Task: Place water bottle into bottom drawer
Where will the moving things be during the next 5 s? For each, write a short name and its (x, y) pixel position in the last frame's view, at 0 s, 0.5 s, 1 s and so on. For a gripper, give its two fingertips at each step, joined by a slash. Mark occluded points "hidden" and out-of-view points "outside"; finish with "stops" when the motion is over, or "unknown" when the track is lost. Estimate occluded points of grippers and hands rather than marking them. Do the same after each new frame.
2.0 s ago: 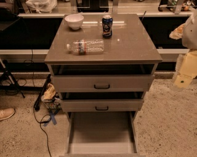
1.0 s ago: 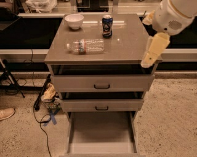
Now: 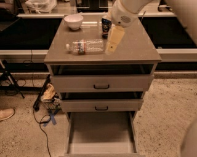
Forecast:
clear plastic water bottle: (87, 47) (87, 47) (87, 47) (87, 47) (87, 47) (86, 47) (85, 47) (97, 45) (106, 52) (108, 56) (114, 61)
robot gripper with yellow fingers: (108, 54)/(110, 39) (99, 55)/(99, 41) (90, 55)/(90, 41) (85, 58)/(85, 43) (83, 59)/(83, 45) (82, 57)/(83, 46) (82, 54)/(83, 48) (92, 52)/(94, 46) (101, 59)/(102, 53) (103, 63)/(104, 57) (108, 68)/(110, 61)

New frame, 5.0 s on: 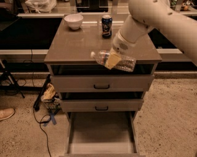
clear plastic water bottle: (114, 61) (118, 84) (119, 94) (119, 99) (118, 110) (116, 118) (112, 120) (111, 122) (108, 129) (103, 133) (99, 133)
robot gripper with yellow fingers: (108, 68)/(110, 61) (112, 90)/(113, 84) (112, 100)/(114, 93) (112, 105)/(113, 99) (111, 116)/(112, 109) (109, 123)/(111, 117) (106, 124)/(107, 118) (105, 126)/(106, 120) (102, 132)/(103, 127) (98, 135)/(99, 130) (94, 136)/(95, 130)

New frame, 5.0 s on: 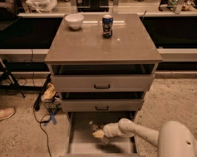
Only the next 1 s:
clear plastic water bottle: (99, 133) (95, 139) (91, 144)
robot gripper with yellow fingers: (94, 136)/(95, 130) (95, 138)/(96, 131) (96, 140)/(98, 131)

